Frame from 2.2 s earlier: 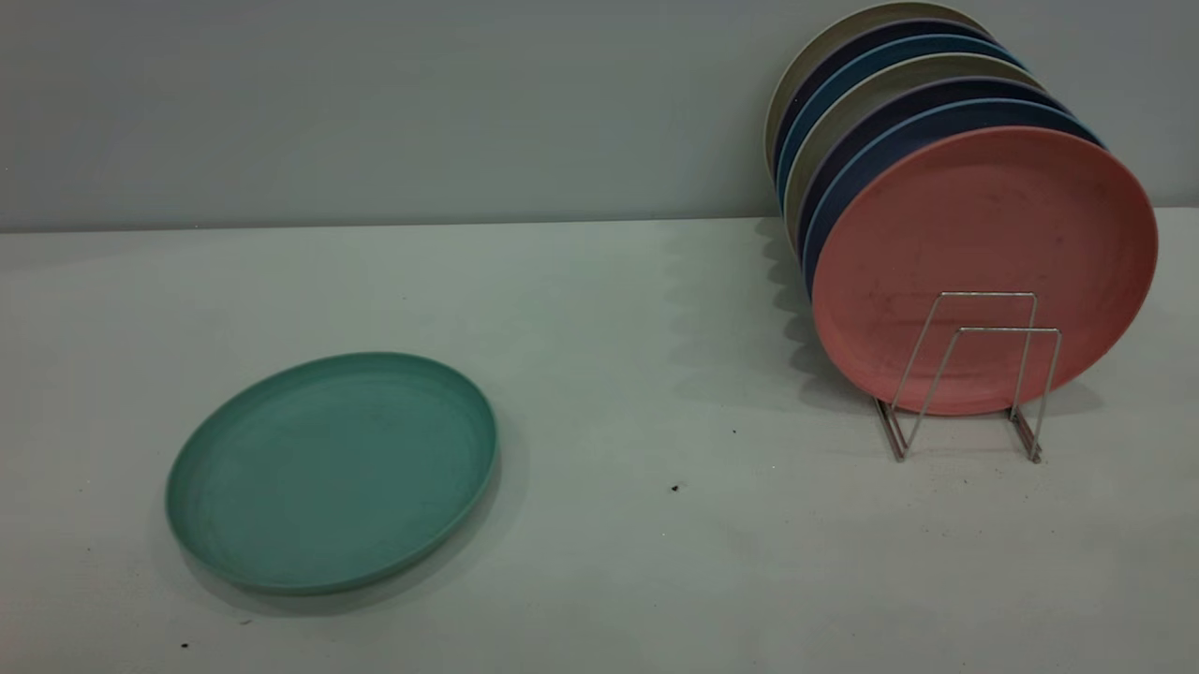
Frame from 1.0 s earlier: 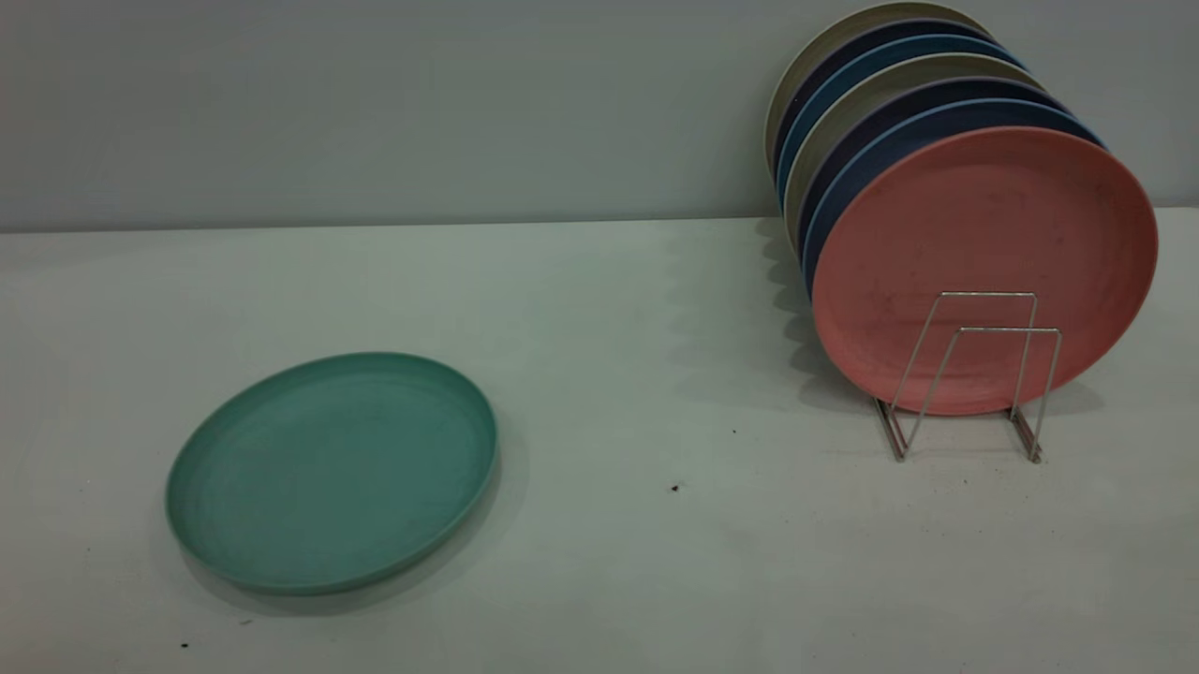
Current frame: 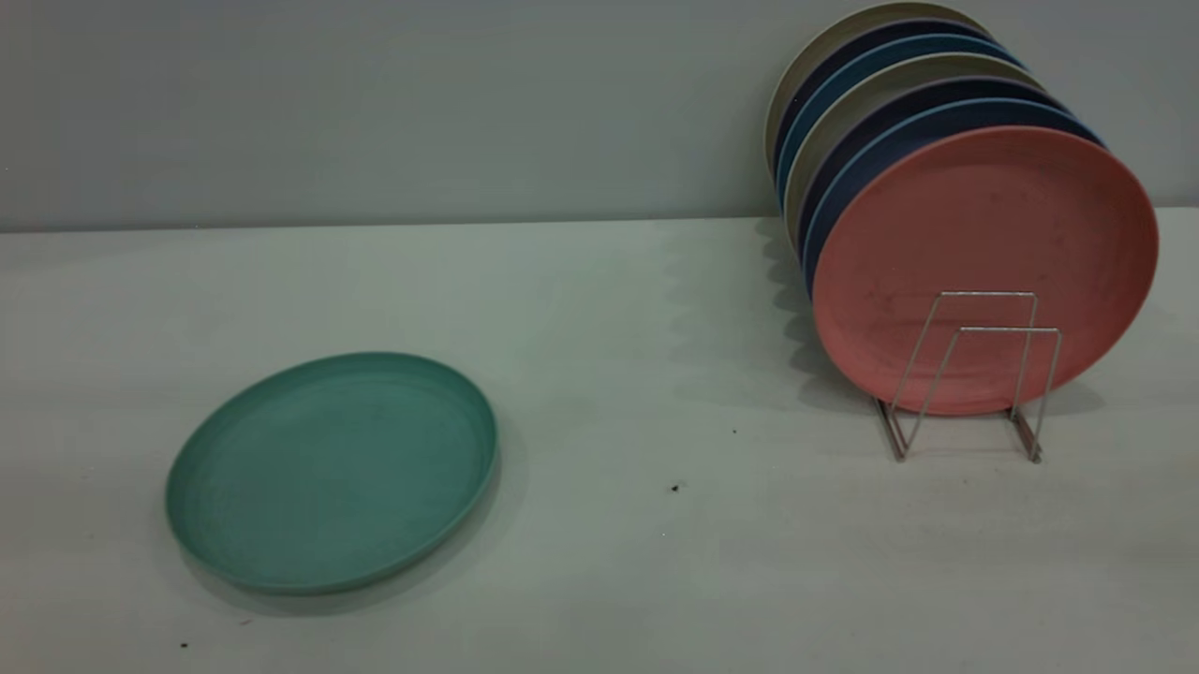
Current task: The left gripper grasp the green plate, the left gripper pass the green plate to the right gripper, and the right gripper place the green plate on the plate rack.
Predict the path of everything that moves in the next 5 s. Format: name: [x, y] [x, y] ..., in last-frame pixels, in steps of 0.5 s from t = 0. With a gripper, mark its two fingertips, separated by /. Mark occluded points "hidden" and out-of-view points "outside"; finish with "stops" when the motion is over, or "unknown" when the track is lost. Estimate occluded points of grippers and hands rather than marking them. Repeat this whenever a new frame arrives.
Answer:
green plate: [332, 472] [332, 472] [332, 472] [332, 472] [338, 434] [350, 368] [486, 373] [640, 409] [720, 417] [744, 419] [783, 405]
robot's left gripper: outside [85, 390]/[165, 356] [121, 437]/[171, 382] [117, 534]/[170, 479] [210, 539]/[232, 502] [225, 437]/[227, 435] [356, 398]/[358, 397] [491, 403]/[493, 403] [569, 408]/[571, 407] [505, 346]/[530, 307] [294, 380]/[309, 317]
robot's right gripper: outside outside outside outside outside [1151, 252]/outside [929, 298]/[980, 311] [860, 369]/[900, 386] [868, 374]/[890, 384] [880, 375]/[885, 378] [912, 396]/[917, 397]

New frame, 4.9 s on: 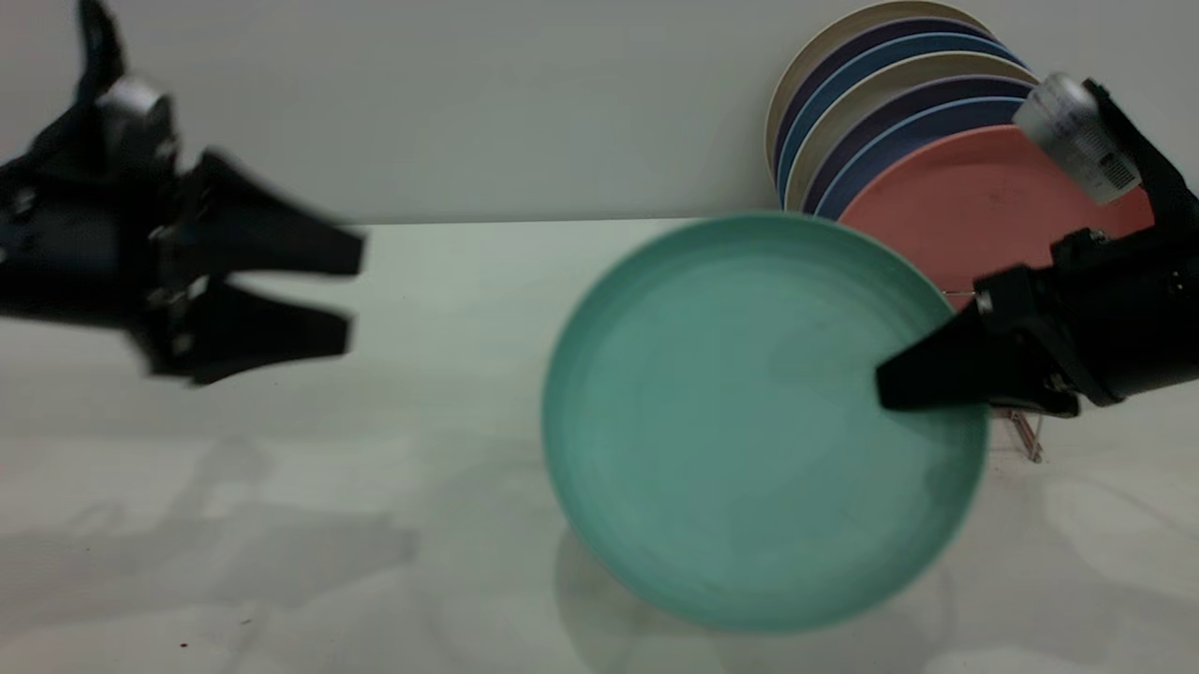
green plate: [764, 421] [882, 318] [1000, 215] [1051, 141] [1036, 139] [1035, 168] [1008, 288] [1012, 304] stops
robot's left gripper: [335, 345]/[344, 271] [109, 500]/[168, 470] outside/[73, 508] outside/[73, 509] outside/[73, 508] outside/[73, 507] [0, 528]/[80, 501] [10, 477]/[87, 452] outside outside outside
robot's right gripper: [894, 390]/[899, 391] [1060, 275]/[1062, 269] [1135, 58]/[1133, 50] outside [1076, 29]/[1075, 21] [1077, 44]/[1075, 31] [1057, 85]/[1052, 54] [1063, 67]/[1088, 64] outside outside outside

